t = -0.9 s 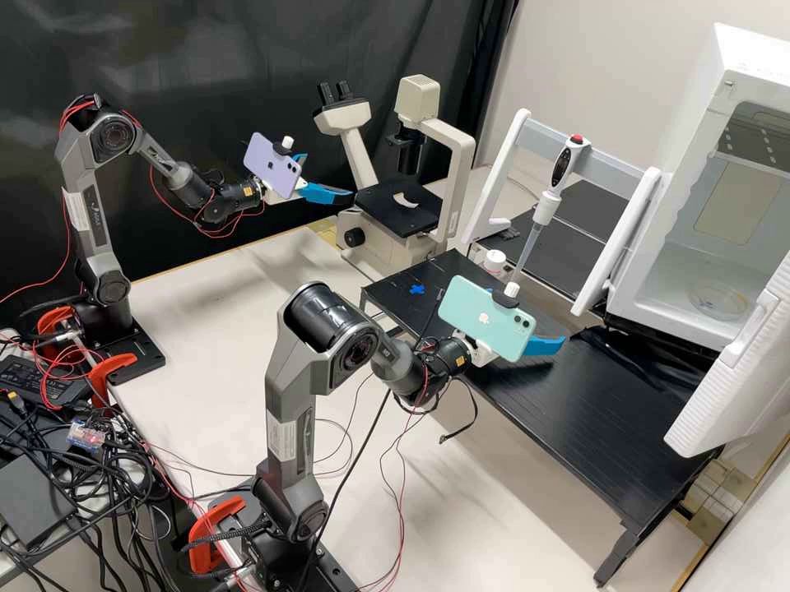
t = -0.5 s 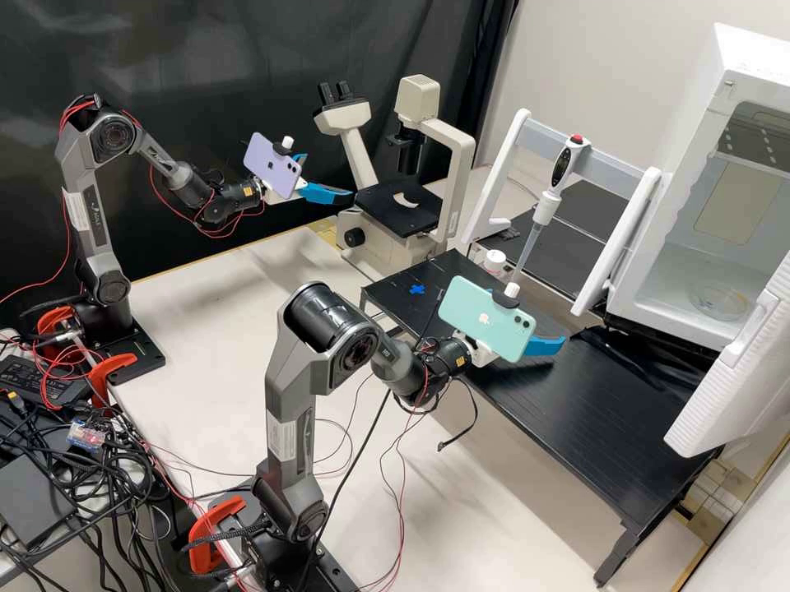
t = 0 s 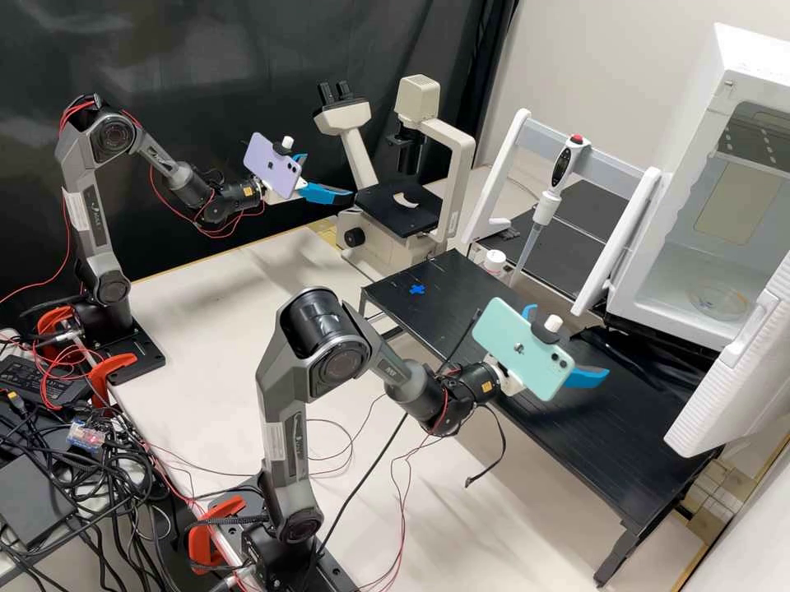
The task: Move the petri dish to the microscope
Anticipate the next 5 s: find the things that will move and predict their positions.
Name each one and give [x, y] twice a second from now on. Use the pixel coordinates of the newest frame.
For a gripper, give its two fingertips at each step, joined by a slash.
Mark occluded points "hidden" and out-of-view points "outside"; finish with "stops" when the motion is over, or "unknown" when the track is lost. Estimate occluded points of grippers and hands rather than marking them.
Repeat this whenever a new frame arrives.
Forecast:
robot's right gripper: [602, 374]/[541, 315] [686, 375]/[622, 308] [734, 349]/[664, 286] [771, 330]/[692, 278] [764, 324]/[685, 281] [769, 333]/[695, 284] [761, 323]/[713, 291] [762, 322]/[714, 290] [763, 321]/[714, 289] [764, 322]/[716, 290] [760, 330]/[711, 297]

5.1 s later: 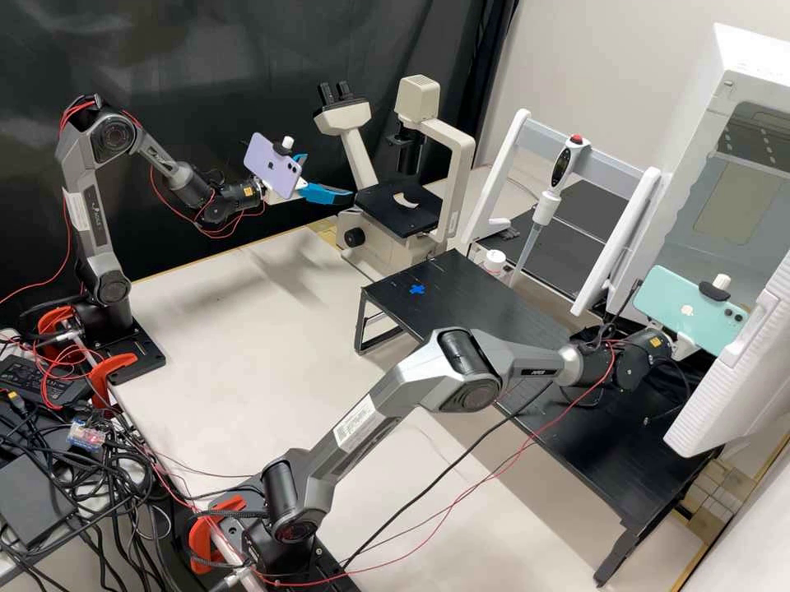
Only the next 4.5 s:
robot's right gripper: [758, 329]/[707, 297] [701, 323]/[648, 290] [567, 263]/[514, 245] [474, 206]/[424, 198] [434, 207]/[388, 203] [423, 208]/[380, 205] [423, 215]/[382, 209] [423, 211]/[383, 202] [432, 214]/[370, 204] [429, 219]/[366, 208]

